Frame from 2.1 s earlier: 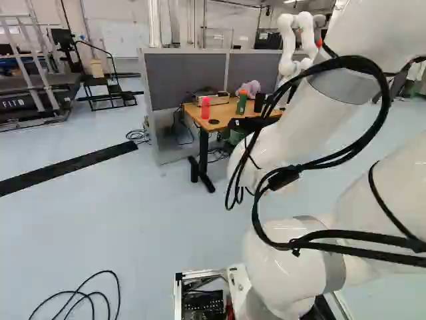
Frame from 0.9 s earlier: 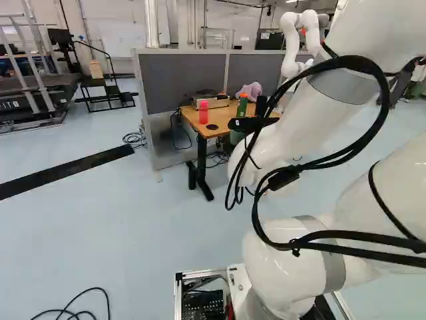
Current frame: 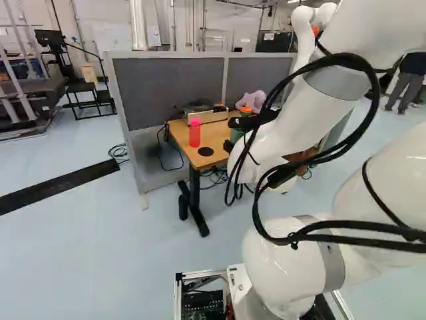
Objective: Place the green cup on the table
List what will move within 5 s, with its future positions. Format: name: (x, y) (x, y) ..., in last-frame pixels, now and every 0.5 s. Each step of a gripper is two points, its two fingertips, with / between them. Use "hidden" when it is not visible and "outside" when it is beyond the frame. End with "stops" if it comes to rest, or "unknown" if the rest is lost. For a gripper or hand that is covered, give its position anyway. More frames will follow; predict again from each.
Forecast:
black robot gripper: (226, 142)/(247, 139) (224, 136)/(244, 133) (222, 129)/(241, 127) (221, 123)/(238, 122) (219, 120)/(235, 119) (216, 118)/(232, 117) (213, 121)/(228, 120) (210, 125)/(224, 124) (209, 127)/(224, 126) (207, 126)/(226, 125) (203, 123)/(230, 121)

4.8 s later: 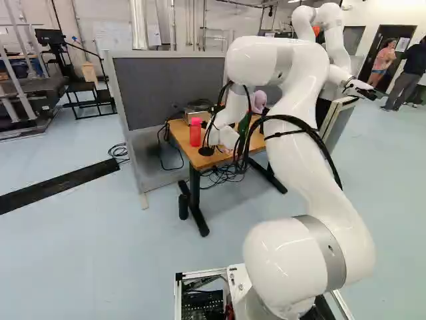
black robot gripper: (203, 125)/(230, 123) (204, 120)/(230, 119) (203, 115)/(230, 114) (202, 115)/(230, 114) (201, 117)/(231, 116) (201, 119)/(231, 118) (201, 122)/(232, 120) (201, 124)/(233, 122) (202, 125)/(235, 124) (207, 129)/(241, 128) (212, 136)/(249, 135)

